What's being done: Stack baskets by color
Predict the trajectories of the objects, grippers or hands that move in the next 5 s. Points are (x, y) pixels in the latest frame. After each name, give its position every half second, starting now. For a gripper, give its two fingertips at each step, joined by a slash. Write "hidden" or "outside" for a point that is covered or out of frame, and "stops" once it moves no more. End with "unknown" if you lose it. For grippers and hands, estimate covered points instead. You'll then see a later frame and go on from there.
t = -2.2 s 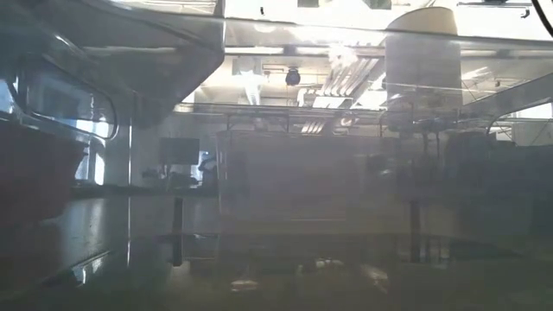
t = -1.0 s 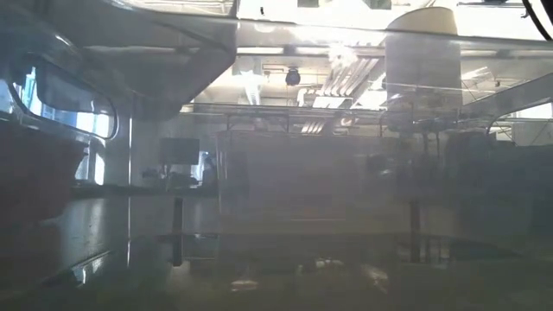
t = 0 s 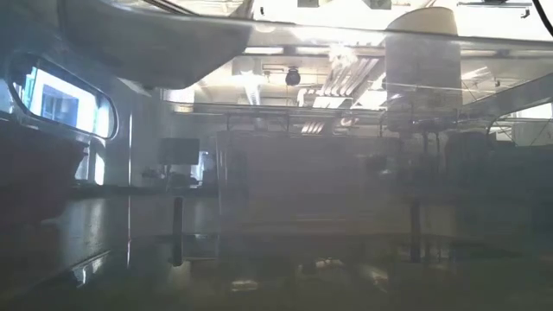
smoky gray plastic bin: (281, 173) (281, 173) (281, 173) (281, 173) (281, 173) (281, 173) (281, 173) (281, 173) (283, 173) (289, 175) (296, 175)
smoky gray plastic bin: (156, 21) (202, 32) (252, 27) (292, 14) (320, 11) (337, 9) hidden (339, 11) (327, 27) (324, 41) (337, 36)
robot's right gripper: outside outside outside outside outside outside outside outside (501, 3)/(501, 3) (502, 18)/(502, 18) (491, 5)/(491, 5)

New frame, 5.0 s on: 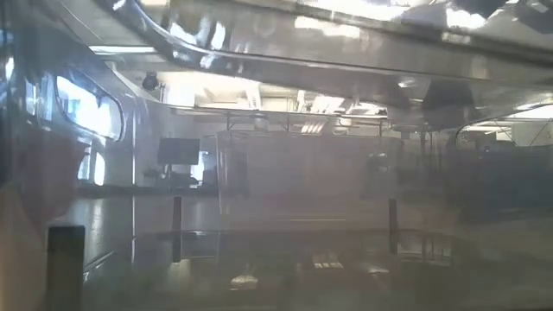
smoky gray plastic bin: (296, 175) (341, 175) (353, 175) (344, 175) (299, 170) (289, 169) stops
smoky gray plastic bin: (337, 36) (350, 36) (359, 48) (341, 65) (294, 82) (289, 103) stops
robot's left gripper: outside outside outside outside outside outside outside outside (130, 30)/(118, 21) (160, 88)/(154, 84) (170, 94)/(166, 89)
robot's right gripper: (491, 5)/(491, 5) (522, 21)/(522, 21) (515, 37)/(515, 37) (484, 34)/(467, 32) (425, 64)/(391, 61) (401, 62)/(376, 65) (398, 48)/(387, 62) (347, 51)/(345, 58) (322, 76)/(319, 82) (307, 116)/(304, 119) (307, 153)/(303, 154)

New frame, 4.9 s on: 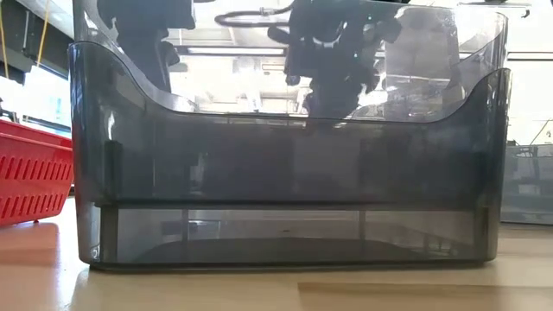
clear plastic bin: (308, 176) (308, 176) (308, 176) (308, 176) (311, 157) (318, 110) (322, 71) (316, 79) (310, 108) (305, 135) (300, 152)
robot's right gripper: (307, 145)/(303, 147) (304, 174)/(302, 173) (306, 177)/(305, 176) (310, 181)/(309, 180) (310, 174)/(310, 174) (305, 116)/(305, 116) (307, 61)/(307, 61) (296, 58)/(296, 58) (296, 96)/(296, 96) (297, 111)/(297, 111) (295, 131)/(295, 131)

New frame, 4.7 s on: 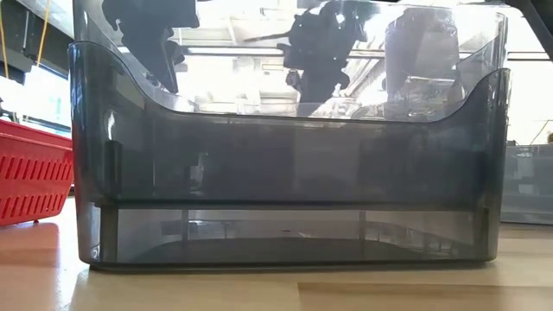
clear plastic bin: (302, 145) (300, 155) (298, 162) (298, 162) (298, 162) (289, 161) (265, 161) (236, 161) (188, 160) (170, 159) (170, 159)
robot's left gripper: (176, 92)/(172, 88) (176, 92)/(172, 88) (175, 93)/(170, 88) (166, 96)/(161, 92) (166, 96)/(161, 92) (163, 97)/(158, 93) (163, 97)/(158, 93) (163, 97)/(158, 93) (161, 98)/(156, 94) (161, 98)/(155, 94) (169, 90)/(164, 85)
robot's right gripper: (297, 119)/(297, 119) (294, 135)/(294, 135) (296, 130)/(298, 132) (333, 113)/(336, 116) (358, 137)/(360, 138) (349, 167)/(355, 167) (308, 156)/(316, 158) (279, 157)/(289, 161) (250, 151)/(261, 157) (243, 140)/(253, 148) (289, 112)/(296, 120)

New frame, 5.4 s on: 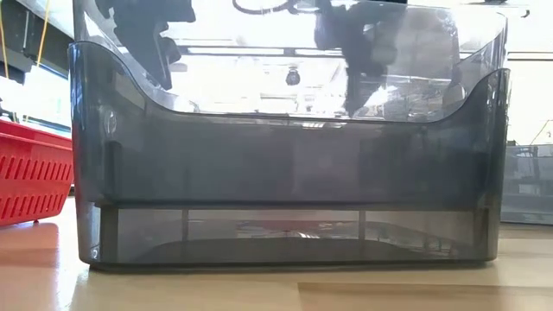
smoky gray plastic bin: (512, 184) (512, 184) (512, 184) (512, 184) (512, 184) (497, 158) (473, 114) (449, 71) (411, 21) (363, 2) (328, 16)
robot's right gripper: (347, 110)/(349, 115) (415, 115)/(413, 111) (461, 111)/(457, 104) (518, 116)/(517, 116) (517, 135)/(515, 138) (529, 162)/(528, 162) (527, 173)/(527, 173) (448, 90)/(448, 90) (383, 7)/(383, 7) outside (301, 2)/(301, 2)

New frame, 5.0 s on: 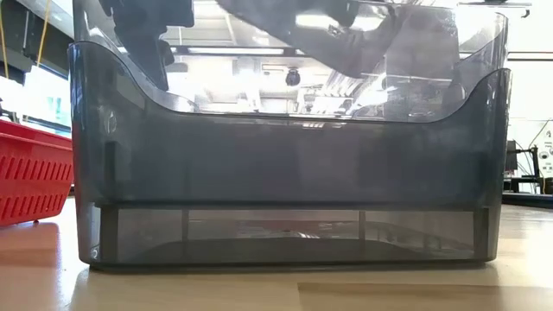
smoky gray plastic bin: (289, 169) (290, 169) (307, 171) (336, 170) (366, 169) (405, 167) (446, 165) (462, 164) stops
smoky gray plastic bin: (289, 107) (290, 107) (307, 110) (335, 113) (364, 116) (403, 125) (444, 136) (461, 140) stops
smoky gray plastic bin: (328, 16) (309, 36) (313, 40) (339, 63) (365, 86) (403, 103) (444, 118) (461, 124) stops
robot's right gripper: (301, 2)/(301, 2) (291, 42)/(291, 42) (284, 38)/(284, 38) (291, 80)/(291, 80) (313, 119)/(313, 119) (372, 139)/(371, 139) (410, 141)/(410, 141) (426, 137)/(424, 137) (429, 128)/(418, 127) (398, 70)/(396, 80) (321, 12)/(320, 40)

